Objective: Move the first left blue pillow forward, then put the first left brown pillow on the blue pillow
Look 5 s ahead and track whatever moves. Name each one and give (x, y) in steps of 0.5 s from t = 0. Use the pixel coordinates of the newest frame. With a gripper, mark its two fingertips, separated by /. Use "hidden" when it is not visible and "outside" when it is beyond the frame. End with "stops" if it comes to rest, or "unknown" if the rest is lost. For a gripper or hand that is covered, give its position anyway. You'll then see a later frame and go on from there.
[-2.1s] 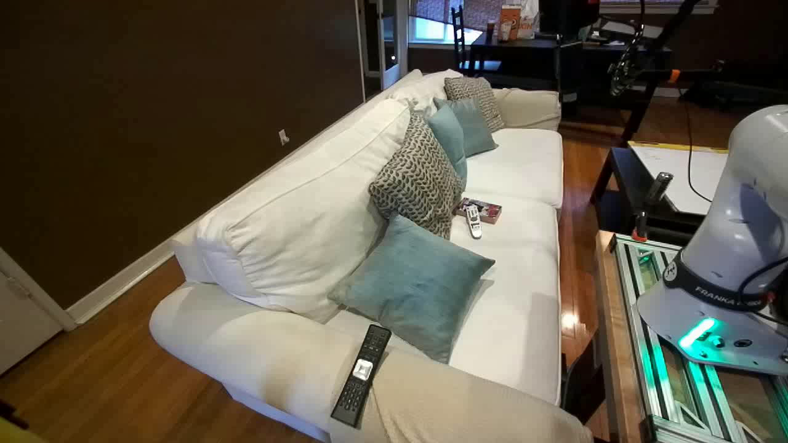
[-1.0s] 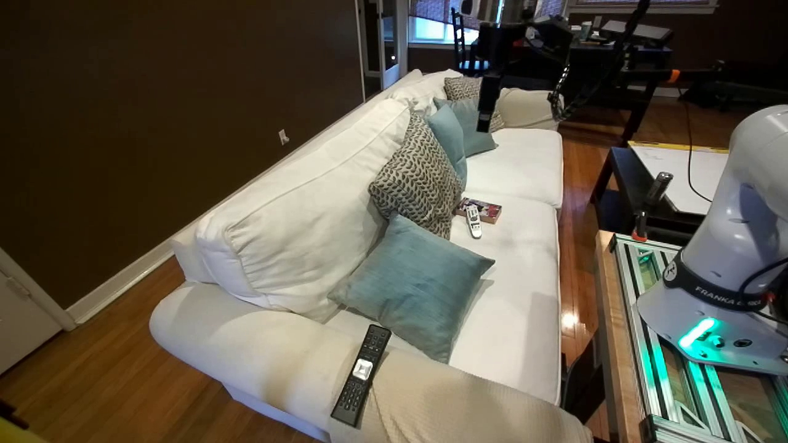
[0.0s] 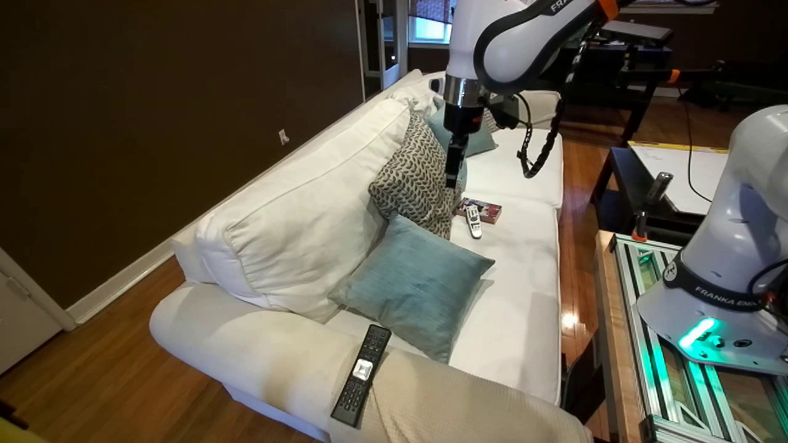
gripper: (456, 168)/(451, 187) (455, 198)/(451, 217) (446, 222)/(441, 241) (461, 230)/(457, 244) (490, 234)/(483, 242) (501, 242)/(485, 243) (500, 243)/(484, 243) (505, 245)/(484, 242) (493, 256)/(471, 246) (484, 263)/(462, 249) (473, 265)/(459, 255)

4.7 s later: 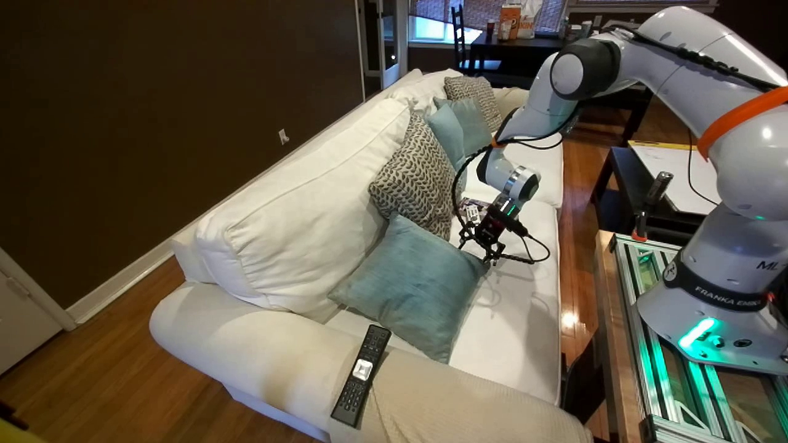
blue velvet pillow: (412, 285) (411, 286) (419, 287) (434, 291) (437, 292) (444, 291) (451, 290) stops
gripper: (481, 266)/(460, 252) (469, 263)/(461, 256) (479, 261)/(477, 259) (495, 269)/(493, 268) (499, 270)/(496, 270) (503, 262)/(500, 263) (504, 251)/(502, 252) (503, 239)/(492, 240) (492, 198)/(469, 201) (473, 170)/(449, 171) (453, 150)/(430, 150)

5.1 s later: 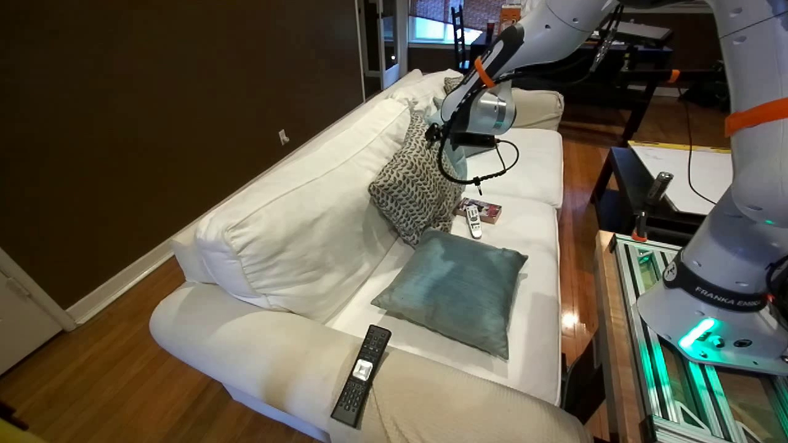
gripper: (452, 148)/(429, 147) (451, 148)/(428, 146) (447, 137)/(424, 132) (433, 140)/(410, 135) (427, 146)/(404, 143) (419, 155)/(402, 154) (417, 158)/(412, 157) (415, 152)/(412, 152) (417, 145)/(413, 145) (412, 109)/(409, 108) (419, 109)/(405, 106)

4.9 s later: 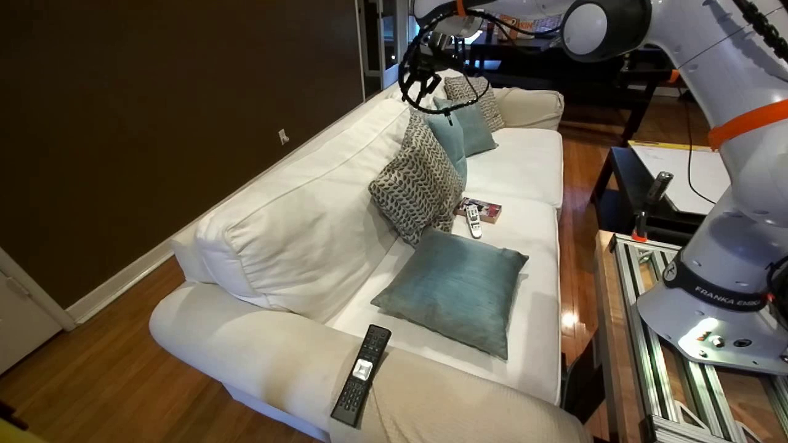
gripper: (418, 104)/(405, 101) (421, 139)/(397, 135) (413, 163)/(388, 159) (409, 172)/(384, 170) (409, 183)/(388, 181) (410, 185)/(402, 185) (418, 186)/(414, 186) (409, 169)/(406, 169) (401, 127)/(398, 126) (416, 120)/(403, 119) (430, 126)/(408, 130)

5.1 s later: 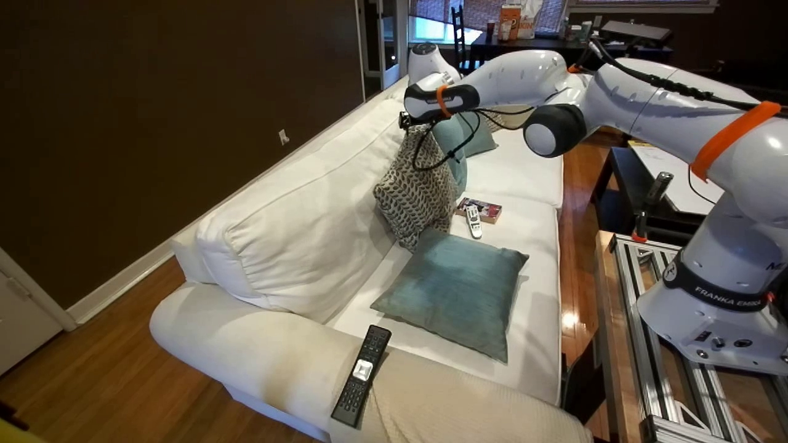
brown leaf-patterned pillow: (416, 188) (416, 191) (416, 193) (412, 192) (411, 182) (409, 168) (404, 157) (403, 145) (414, 143) (431, 148) (448, 153)
gripper: (431, 128)/(409, 132) (432, 131)/(411, 136) (426, 141)/(415, 143) (420, 143)/(415, 142) (413, 128)/(408, 127) (398, 114)/(393, 111) (395, 96)/(390, 93) (397, 78)/(392, 75) (413, 65)/(408, 64) (430, 70)/(425, 70) (440, 80)/(435, 82)

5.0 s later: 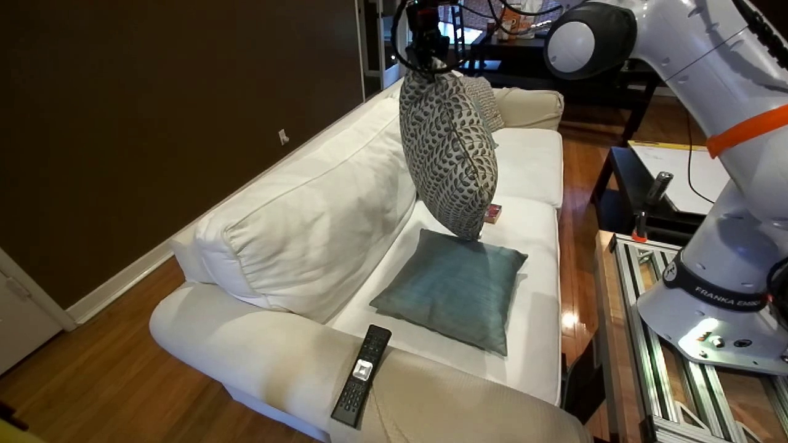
brown leaf-patterned pillow: (448, 153) (460, 152) (470, 143) (479, 140) (486, 159) (493, 185) (487, 203) (471, 236) (455, 269) (445, 292) (445, 292)
black remote control: (361, 375) (361, 375) (361, 375) (361, 375) (361, 375) (361, 375) (360, 376) (358, 382) (356, 387) (355, 391) hidden
gripper: (440, 80)/(435, 82) (453, 73)/(449, 76) (455, 68)/(454, 71) (458, 66)/(457, 69) (457, 85)/(457, 87) (462, 124)/(463, 125) (448, 149)/(449, 150) (432, 166)/(432, 166) (421, 177)/(418, 176) (414, 165)/(407, 162) (418, 144)/(411, 139)

